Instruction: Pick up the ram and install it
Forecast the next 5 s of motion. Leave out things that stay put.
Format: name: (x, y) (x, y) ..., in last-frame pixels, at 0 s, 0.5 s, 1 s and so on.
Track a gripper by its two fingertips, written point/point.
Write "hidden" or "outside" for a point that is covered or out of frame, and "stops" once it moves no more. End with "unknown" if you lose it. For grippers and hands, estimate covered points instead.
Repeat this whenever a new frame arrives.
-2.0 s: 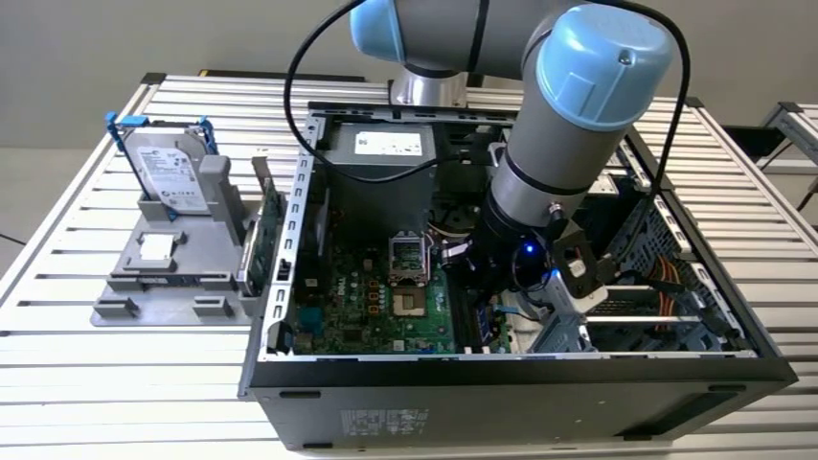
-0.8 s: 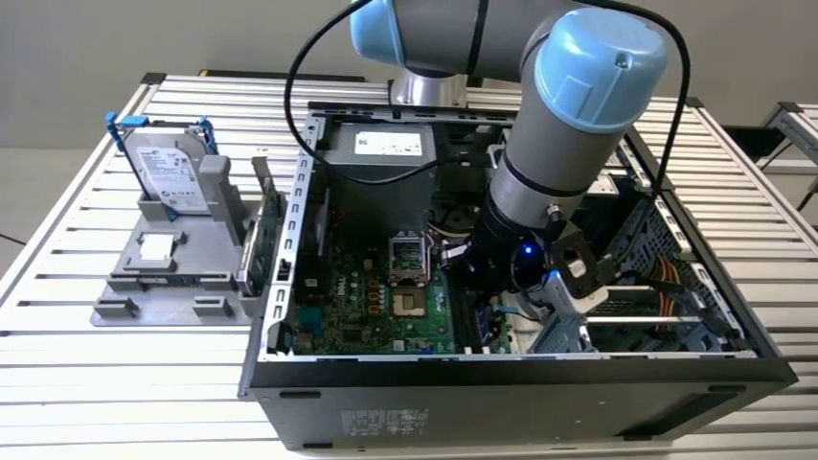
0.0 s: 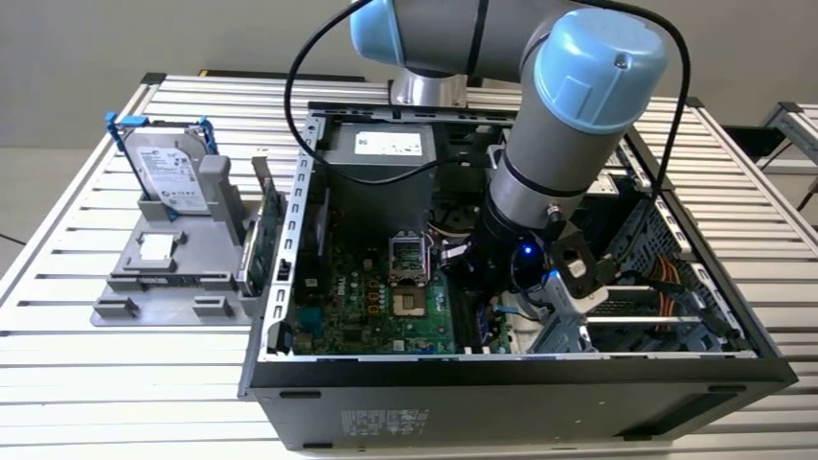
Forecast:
gripper: (478, 303)/(478, 303) (514, 299)/(446, 297) (515, 299)/(446, 296) (516, 297)/(447, 294) (518, 292)/(448, 289) (520, 289)/(449, 286) (522, 285)/(450, 282) (525, 278)/(451, 275) (528, 273)/(453, 269) (487, 277)/(487, 277) (487, 277)/(487, 277)

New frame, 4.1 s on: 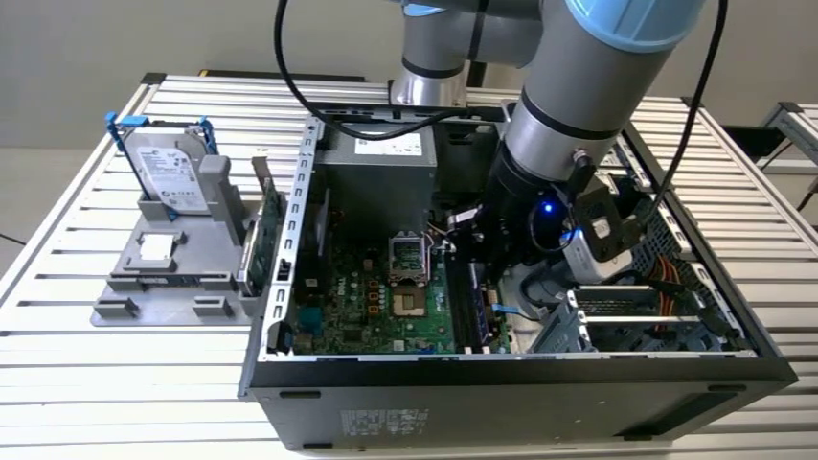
gripper: (527, 272)/(452, 269) (487, 277)/(487, 277) stops

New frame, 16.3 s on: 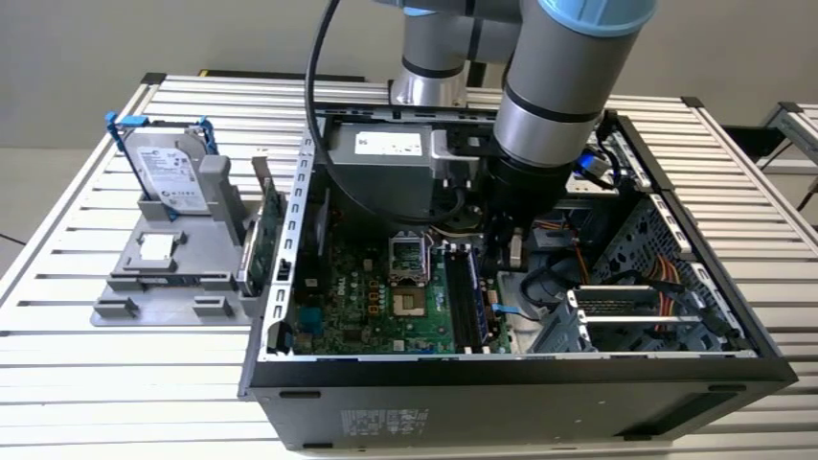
gripper: (487, 274)/(487, 274) (487, 274)/(487, 274) (487, 274)/(487, 274) (487, 274)/(487, 274) (485, 278)/(485, 278) (483, 282)/(483, 282) (483, 282)/(483, 282) (482, 285)/(482, 285) stops

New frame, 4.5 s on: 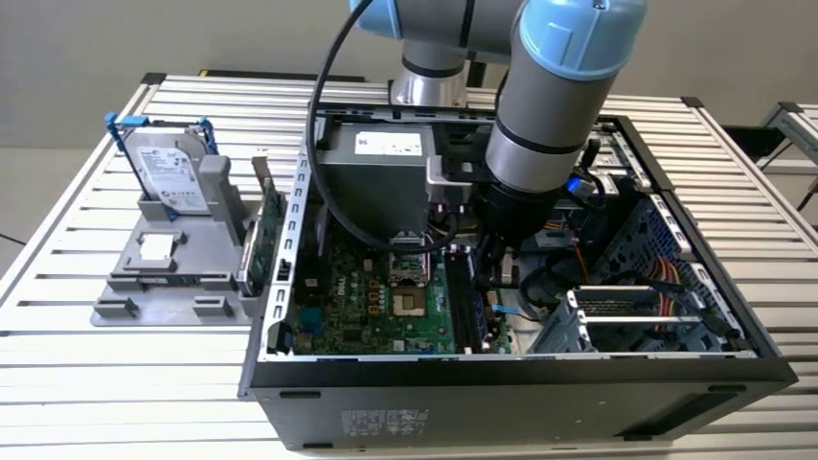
gripper: (480, 289)/(480, 289) (480, 289)/(480, 289) (481, 288)/(481, 288) (481, 286)/(481, 286) (483, 281)/(483, 281) (485, 277)/(485, 277) (486, 274)/(486, 274) (486, 269)/(486, 269) (487, 265)/(487, 265) stops

